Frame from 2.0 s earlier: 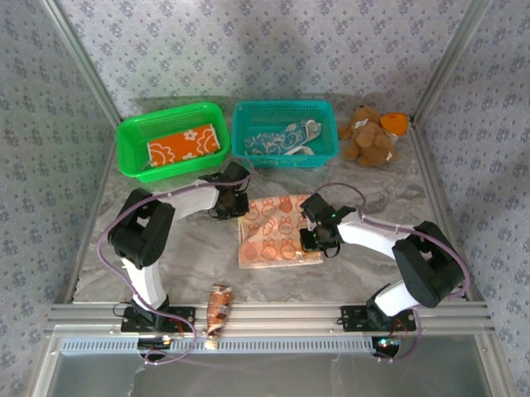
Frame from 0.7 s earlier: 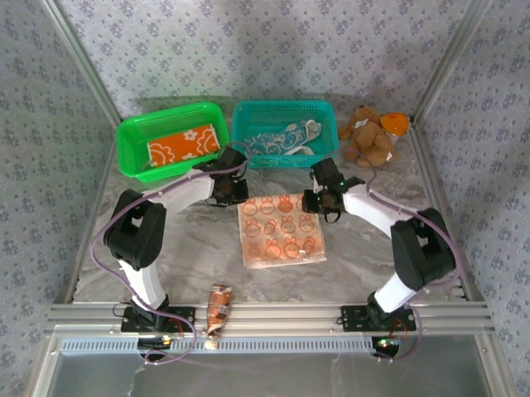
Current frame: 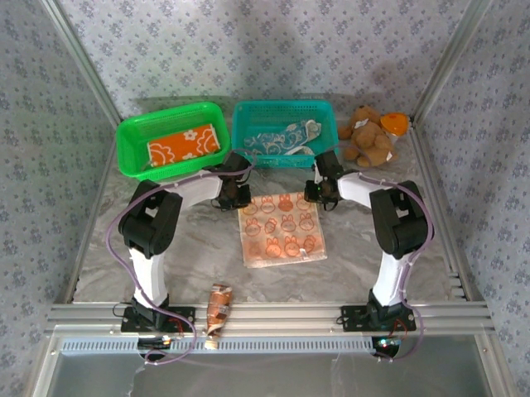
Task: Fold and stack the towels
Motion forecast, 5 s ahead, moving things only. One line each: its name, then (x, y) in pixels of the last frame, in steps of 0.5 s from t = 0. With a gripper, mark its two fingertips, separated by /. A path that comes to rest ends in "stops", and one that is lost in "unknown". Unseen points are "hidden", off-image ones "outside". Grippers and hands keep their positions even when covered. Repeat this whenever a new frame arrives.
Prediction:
peach rabbit-print towel: (282, 230) (272, 241) (281, 237) (281, 237) (280, 237) (279, 237) (279, 237) (279, 237) (279, 237) (279, 235) (280, 228)
robot's left gripper: (242, 205)/(242, 205) (241, 206)/(242, 205) (239, 200)/(246, 199) (242, 196)/(251, 194) (243, 199)/(252, 198) (246, 202)/(249, 201) (247, 201)/(248, 201) (247, 201)/(249, 201) (247, 201)/(249, 201) (248, 201)/(249, 201) (249, 190)/(249, 190)
robot's right gripper: (308, 197)/(313, 197) (312, 216)/(317, 217) (311, 201)/(321, 202) (318, 206)/(329, 209) (317, 203)/(328, 207) (321, 206)/(325, 207) (315, 204)/(321, 207) (313, 200)/(322, 204) (312, 203)/(323, 209) (320, 208)/(320, 208) (318, 193)/(318, 193)

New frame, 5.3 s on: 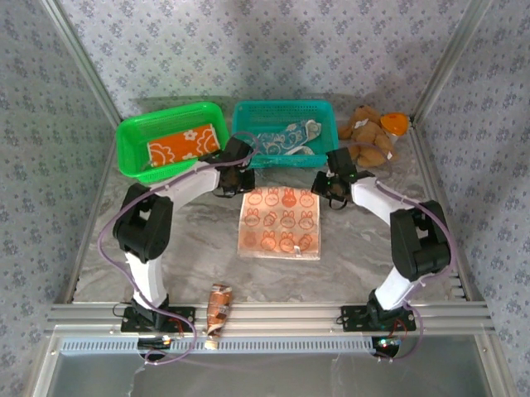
peach rabbit-print towel: (280, 223) (279, 231) (279, 235) (279, 235) (279, 235) (279, 235) (279, 237) (279, 240) (279, 242) stops
robot's left gripper: (248, 188)/(248, 188) (246, 205)/(246, 205) (231, 218)/(251, 218) (235, 220)/(244, 217) (239, 225)/(246, 223) (242, 226)/(243, 226) (240, 223)/(240, 223) (238, 229)/(238, 229) (237, 241)/(237, 241) (236, 251)/(236, 251) (230, 257)/(243, 255)
robot's right gripper: (318, 188)/(319, 188) (317, 210)/(317, 210) (313, 224)/(327, 225) (316, 227)/(323, 229) (312, 232)/(318, 234) (314, 235)/(317, 236) (321, 231)/(321, 231) (323, 236)/(323, 236) (323, 248)/(323, 248) (324, 257)/(324, 257) (319, 255)/(329, 258)

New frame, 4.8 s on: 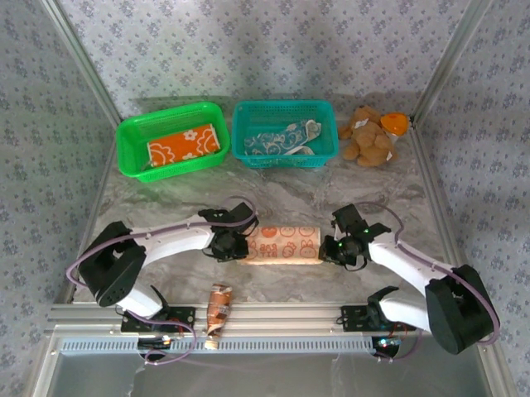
peach rabbit-print towel: (279, 246) (279, 246) (279, 246) (264, 235) (246, 221) (225, 199) (202, 167) (178, 134) (201, 127) (216, 124) (218, 126)
robot's left gripper: (234, 256)/(240, 255) (232, 247)/(247, 244) (238, 246)/(252, 243) (245, 244)/(245, 244) (234, 231)/(235, 231) (199, 180)/(199, 180) (177, 130)/(177, 130) (170, 108)/(170, 107) (198, 103)/(198, 103) (215, 103)/(215, 103) (219, 100)/(219, 100)
robot's right gripper: (321, 257)/(325, 258) (317, 247)/(329, 249) (314, 243)/(326, 246) (314, 243)/(329, 245) (311, 225)/(338, 231) (310, 214)/(337, 219) (311, 209)/(339, 214) (315, 210)/(344, 217) (320, 213)/(349, 220) stops

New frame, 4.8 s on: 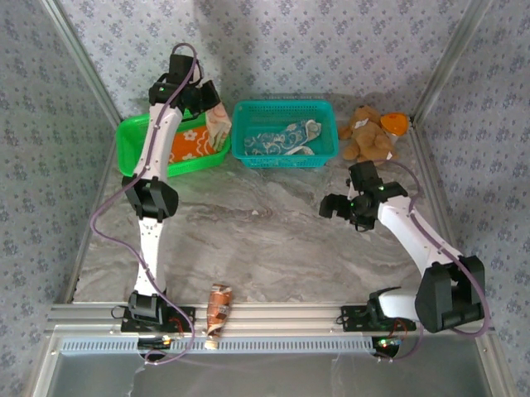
peach rabbit-print towel: (217, 126) (220, 126) (220, 126) (220, 127) (216, 128) (192, 136) (188, 141) (196, 135) (206, 127) (215, 119) (212, 124)
robot's left gripper: (216, 101)/(216, 101) (222, 101)/(222, 101) (209, 104)/(209, 103) (226, 103)/(226, 103) (212, 105)/(213, 105) (171, 116)/(171, 116) (167, 133)/(167, 133) (196, 99)/(196, 99) (203, 99)/(203, 99) (211, 95)/(211, 95) (209, 102)/(210, 102)
robot's right gripper: (325, 213)/(353, 221) (323, 212)/(351, 220) (322, 211)/(349, 219) (321, 211)/(348, 219) (320, 213)/(348, 220) (314, 215)/(341, 222) stops

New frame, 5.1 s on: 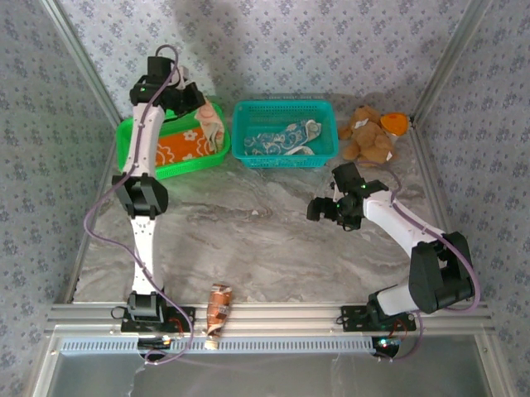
peach rabbit-print towel: (210, 126) (195, 141) (188, 142) (183, 143) stops
blue patterned towel: (286, 141) (286, 141) (286, 141) (286, 141) (286, 141) (286, 141) (286, 141) (286, 141) (285, 142) (284, 136) (279, 122)
robot's left gripper: (203, 103)/(203, 103) (177, 132)/(178, 132) (163, 138)/(163, 138) (157, 143)/(157, 143) (145, 155)/(159, 149) (149, 147)/(174, 138) (192, 150)/(219, 143) (188, 174)/(216, 164) (181, 186)/(208, 173) (175, 193)/(203, 179) (179, 190)/(206, 177)
robot's right gripper: (312, 217)/(340, 223) (308, 219)/(336, 225) (307, 219)/(335, 224) (307, 218)/(334, 223) (307, 218)/(335, 224) (307, 218)/(335, 223) (309, 175)/(336, 180) (291, 130)/(317, 136) (277, 141)/(294, 144) (287, 131)/(287, 131) (295, 89)/(295, 89)

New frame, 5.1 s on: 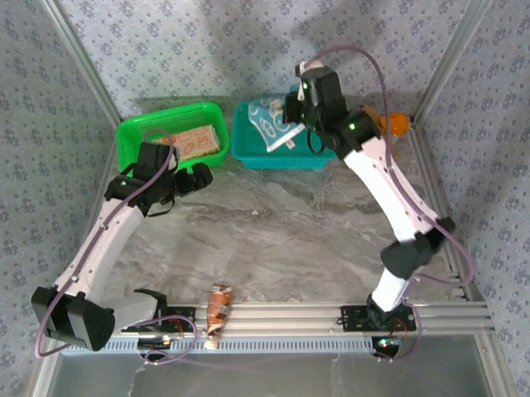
blue patterned towel: (277, 119) (272, 197) (275, 215) (277, 214) (279, 214) (283, 214) (286, 215) (289, 215) (284, 217) (274, 219) (272, 220)
robot's left gripper: (180, 189)/(207, 177) (182, 202)/(209, 191) (208, 231)/(228, 222) (233, 236)/(247, 231) (238, 237)/(250, 231) (256, 235)/(263, 231) (268, 236)/(277, 231) (274, 235)/(276, 234) (255, 232)/(255, 232) (219, 229)/(219, 229) (219, 233)/(219, 233)
robot's right gripper: (293, 99)/(293, 99) (284, 188)/(285, 188) (272, 196)/(287, 200) (288, 194)/(300, 196) (286, 207)/(294, 208) (300, 208)/(309, 209) (301, 209)/(311, 210) (303, 211)/(313, 212) (302, 206)/(317, 208) (302, 205)/(313, 207) (291, 213)/(300, 217)

